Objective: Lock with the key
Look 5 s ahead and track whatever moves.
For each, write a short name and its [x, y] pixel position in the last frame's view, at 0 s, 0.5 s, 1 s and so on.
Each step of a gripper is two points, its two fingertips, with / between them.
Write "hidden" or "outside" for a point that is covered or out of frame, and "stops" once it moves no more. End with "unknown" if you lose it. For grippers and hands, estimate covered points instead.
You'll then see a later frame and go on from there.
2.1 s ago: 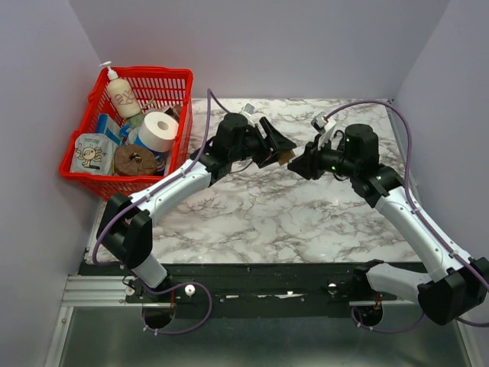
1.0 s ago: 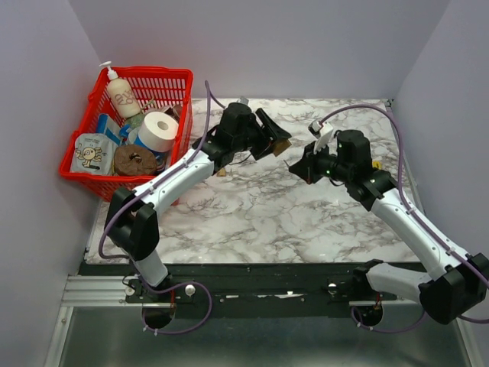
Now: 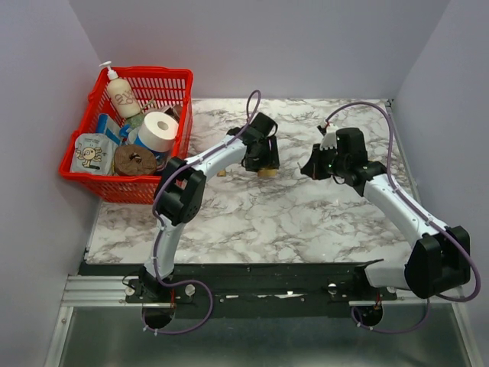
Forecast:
small silver key: [300, 166] [297, 168] [295, 168] [295, 166] [294, 164] [286, 165] [281, 171] [282, 172] stops
robot's left gripper: [261, 171]/[277, 168] [263, 173]/[279, 171] [262, 173]/[279, 170] [261, 173]/[281, 169] [258, 153]/[280, 151] [248, 150]/[271, 147] [246, 149]/[268, 143] [246, 150]/[267, 143] [244, 151]/[265, 144] [243, 152]/[264, 145] [235, 141]/[258, 139]
robot's right gripper: [303, 170]/[303, 170] [299, 172]/[299, 172] [297, 171]/[297, 171] [297, 169]/[297, 169] [295, 166]/[295, 166] [286, 168]/[286, 168] [281, 173]/[281, 173] [281, 176]/[281, 176] [289, 173]/[289, 173] [286, 169]/[295, 172] [327, 150]/[349, 154]

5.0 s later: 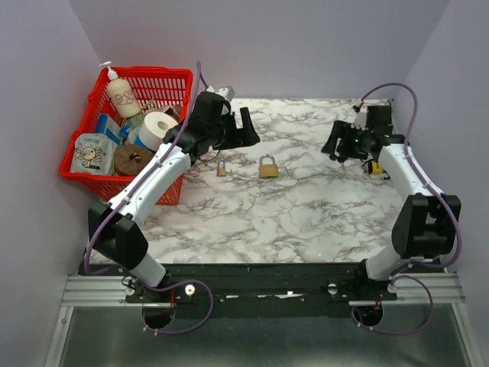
yellow padlock with black shackle: [377, 168] [380, 171] [380, 171] [380, 171] [380, 171] [374, 157] [359, 136] [322, 139] [313, 135] [308, 135] [305, 138]
keys on a ring: [366, 167] hidden [367, 174] [367, 174] [367, 174] [364, 157] [354, 129] [321, 129] [317, 126] [314, 125] [313, 128]
robot's left gripper: [236, 142]/[258, 139] [239, 143]/[259, 148] [246, 144]/[263, 153] [246, 143]/[264, 152] [244, 141]/[262, 149] [243, 141]/[261, 149] [236, 134]/[252, 141] [258, 139]/[275, 148] [291, 151]/[304, 158] [297, 146]/[304, 149] [298, 147]/[298, 147]
robot's right gripper: [322, 151]/[344, 154] [353, 175]/[370, 161] [374, 180]/[379, 160] [376, 177]/[379, 157] [375, 177]/[377, 162] [372, 174]/[373, 164] [357, 134]/[363, 127] [320, 137]/[324, 140] [313, 133]/[317, 139] [307, 133]/[311, 140] [304, 134]/[311, 145]

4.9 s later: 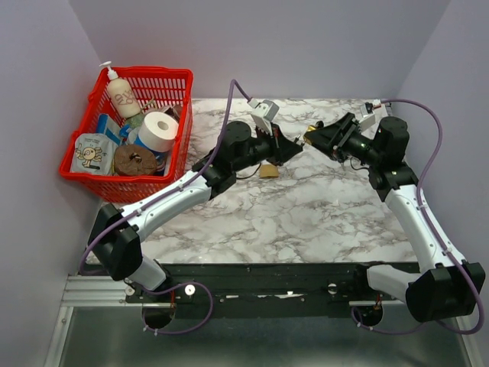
yellow padlock with black shackle: [307, 135] [288, 154] [292, 182] [292, 191] [292, 191] [300, 201] [296, 202] [295, 201] [296, 199] [292, 193] [287, 189]
keys on a ring: [315, 125] [298, 149] [305, 182] hidden hidden hidden hidden hidden hidden [307, 190] hidden
robot's left gripper: [300, 146]/[300, 146] [276, 162]/[276, 162] [279, 188]/[279, 188] [280, 192]/[280, 192] [272, 182]/[269, 208] [270, 192]/[270, 208] [281, 209]/[282, 216] [285, 211]/[285, 215] [285, 212]/[285, 212] [281, 197]/[281, 197] [277, 191]/[277, 191]
robot's right gripper: [306, 134]/[310, 142] [313, 175]/[326, 156] [302, 209]/[303, 178] [293, 203]/[293, 192] [296, 197]/[296, 187] [302, 199]/[301, 190] [296, 195]/[295, 189] [295, 196]/[294, 190] [296, 196]/[295, 188] [292, 198]/[291, 186] [287, 199]/[286, 188]

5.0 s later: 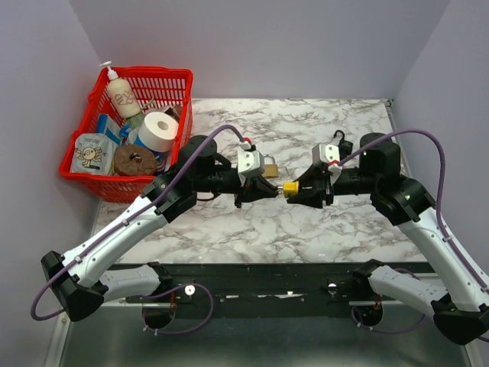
yellow padlock with black shackle: [287, 189] [286, 188] [285, 189] [279, 185] [279, 187] [280, 187] [279, 188] [279, 191] [279, 191] [279, 191] [278, 195]
robot's left gripper: [277, 191]/[277, 191] [275, 186]/[276, 191] [274, 189]/[274, 191] [266, 190]/[266, 190] [266, 192]/[266, 192] [267, 190]/[267, 190] [266, 193]/[266, 193] [263, 190]/[264, 200] [266, 195]/[266, 196] [269, 195]/[269, 195] [272, 203]/[272, 203]
robot's right gripper: [287, 199]/[286, 188] [285, 198]/[285, 187] [285, 199]/[284, 188] [285, 210]/[283, 184] [282, 203]/[281, 181] [281, 201]/[280, 189] [281, 196]/[280, 189] [282, 200]/[281, 190] [282, 199]/[281, 190] [281, 198]/[280, 189] [280, 205]/[279, 196]

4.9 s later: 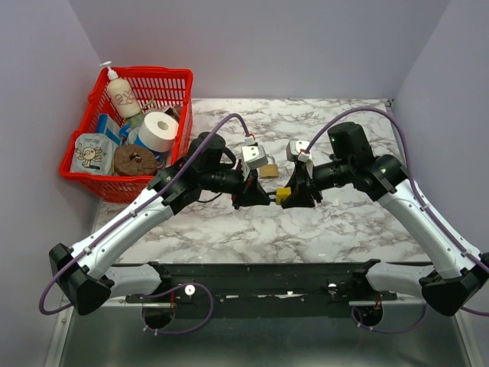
yellow padlock with black shackle: [279, 196] [275, 192] [281, 159] [280, 138] [278, 140] [269, 143] [257, 148] [254, 150] [251, 150] [256, 147] [259, 145]
keys on a ring: hidden hidden hidden hidden hidden hidden [262, 161] [259, 167] [255, 168] [261, 163] [264, 161]
robot's left gripper: [272, 202]/[272, 202] [268, 193]/[269, 196] [252, 147]/[263, 151] [270, 146]/[279, 137] [277, 145]/[282, 139] [267, 140]/[271, 134] [259, 149]/[263, 146] [261, 158]/[268, 159] [250, 146]/[260, 155] [258, 146]/[267, 151] [260, 146]/[269, 149]
robot's right gripper: [280, 204]/[279, 195] [277, 200]/[277, 191] [284, 159]/[289, 151] [274, 147]/[280, 140] [268, 149]/[274, 142] [264, 157]/[279, 142] [272, 176]/[281, 158] [266, 178]/[275, 155] [268, 179]/[276, 157] [265, 167]/[269, 157] [262, 165]/[265, 158]

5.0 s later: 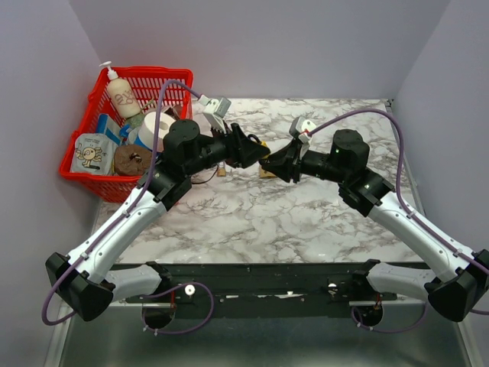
yellow padlock with black shackle: [259, 144] [259, 145] [257, 145] [252, 142] [241, 134] [217, 123] [206, 122] [205, 122] [207, 124] [208, 128] [217, 137]
keys on a ring: [264, 161] [264, 161] [261, 160] [260, 161] [260, 164] [250, 194] [235, 198] [235, 200] [240, 195] stops
robot's left gripper: [260, 146]/[269, 149] [260, 147]/[269, 150] [258, 148]/[267, 150] [255, 145]/[264, 144] [240, 132]/[250, 130] [212, 121]/[223, 119] [202, 118]/[213, 117] [200, 119]/[211, 118] [202, 123]/[213, 121] [203, 124]/[214, 123] [212, 135]/[222, 134]
robot's right gripper: [262, 165]/[265, 158] [261, 166]/[265, 157] [262, 161]/[263, 160] [261, 157]/[261, 157] [262, 164]/[262, 164] [250, 186]/[250, 186] [235, 198]/[235, 198] [234, 197]/[234, 197] [239, 187]/[239, 187] [236, 185]/[241, 186] [233, 168]/[248, 158]

